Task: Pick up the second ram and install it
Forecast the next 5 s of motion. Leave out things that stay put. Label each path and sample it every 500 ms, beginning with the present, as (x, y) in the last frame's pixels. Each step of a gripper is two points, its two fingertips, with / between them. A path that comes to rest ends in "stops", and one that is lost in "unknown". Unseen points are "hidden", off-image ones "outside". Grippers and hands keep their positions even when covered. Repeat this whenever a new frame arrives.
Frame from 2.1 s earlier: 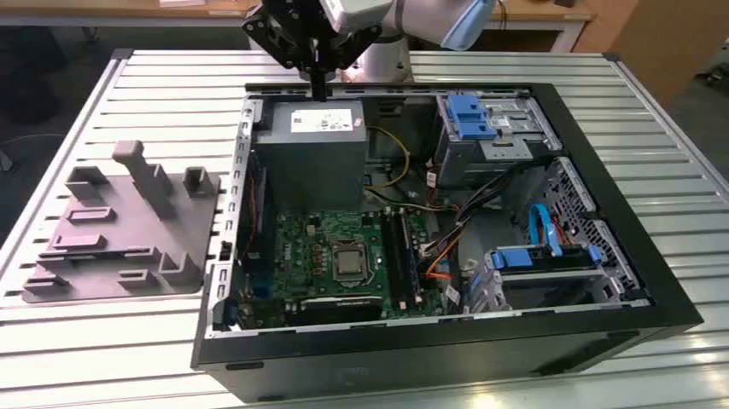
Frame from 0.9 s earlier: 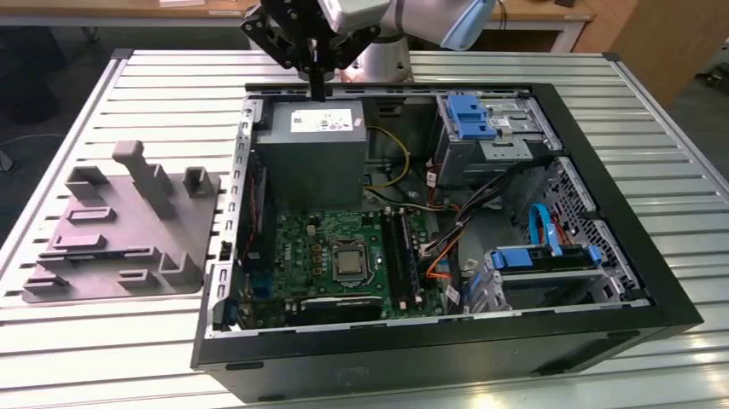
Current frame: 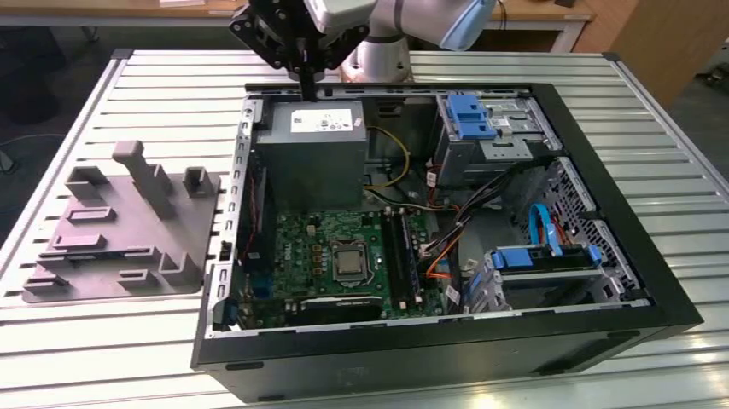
gripper: (310, 106)/(309, 106) (304, 106)/(304, 106) (299, 106)/(299, 107) (295, 107)/(295, 107) (291, 107)/(290, 107) (283, 108)/(283, 108) (272, 108)/(272, 108) (260, 109)/(260, 109) (248, 110)/(248, 110) (235, 111)/(235, 111) (223, 112)/(223, 112)

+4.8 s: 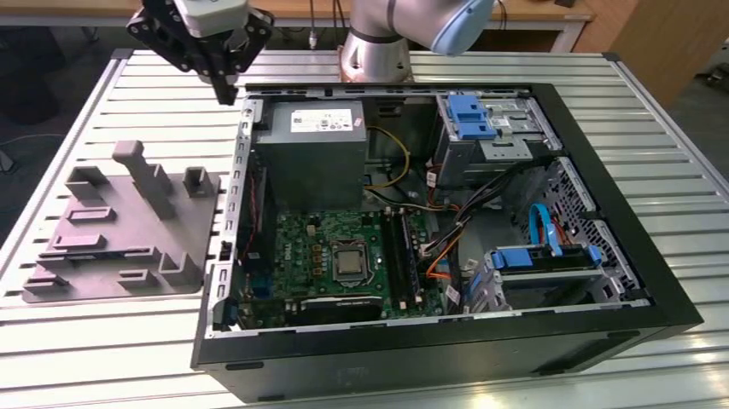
gripper: (228, 112)/(228, 112) (215, 113)/(215, 113) (200, 114)/(200, 114) (184, 115)/(184, 115) (167, 116)/(167, 116) (152, 117)/(151, 117) (135, 119)/(135, 119) (119, 120)/(119, 120) (103, 121)/(103, 121) (89, 123)/(89, 123) (76, 124)/(76, 124)

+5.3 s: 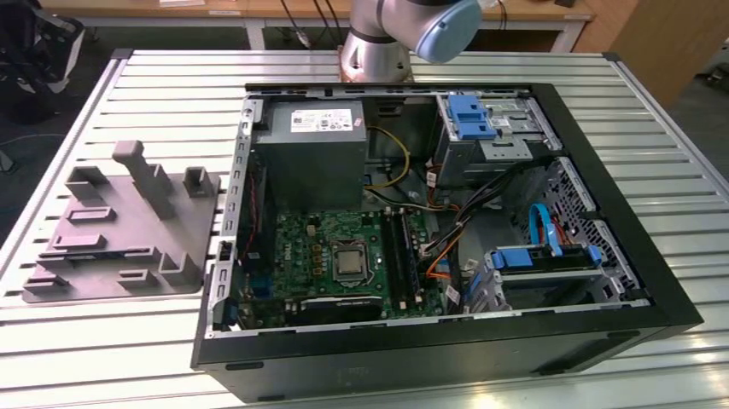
gripper: (69, 125)/(69, 125) (62, 125)/(62, 125) (62, 125)/(62, 125) (60, 126)/(60, 126) (55, 130)/(55, 130) (50, 136)/(50, 136) (45, 145)/(45, 145) (41, 156)/(41, 156) (40, 167)/(40, 167) (42, 176)/(42, 176) (46, 184)/(46, 184)

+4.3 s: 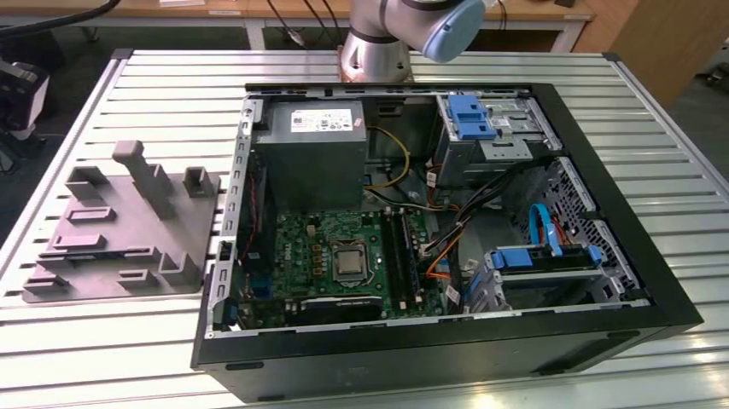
gripper: (42, 172)/(41, 172) (44, 180)/(44, 181) (48, 188)/(48, 188) (51, 193)/(51, 193) stops

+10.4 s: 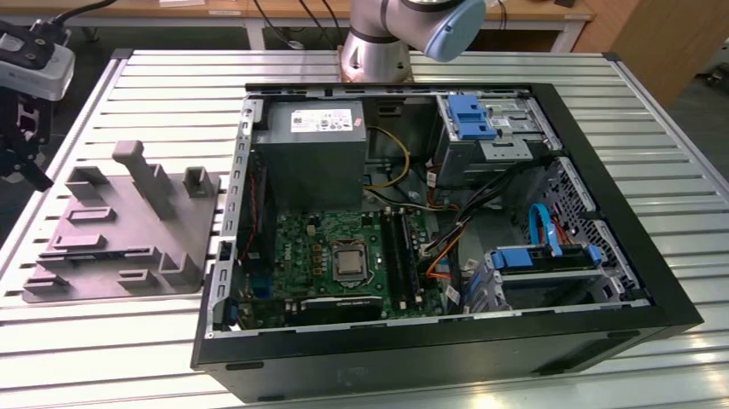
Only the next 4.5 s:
gripper: (49, 203)/(49, 203) (49, 204)/(49, 204) (49, 205)/(49, 205) (49, 206)/(49, 206) (50, 206)/(50, 206) (54, 209)/(54, 209) (58, 212)/(58, 212) (62, 216)/(62, 216) (66, 219)/(66, 219) (69, 222)/(69, 222)

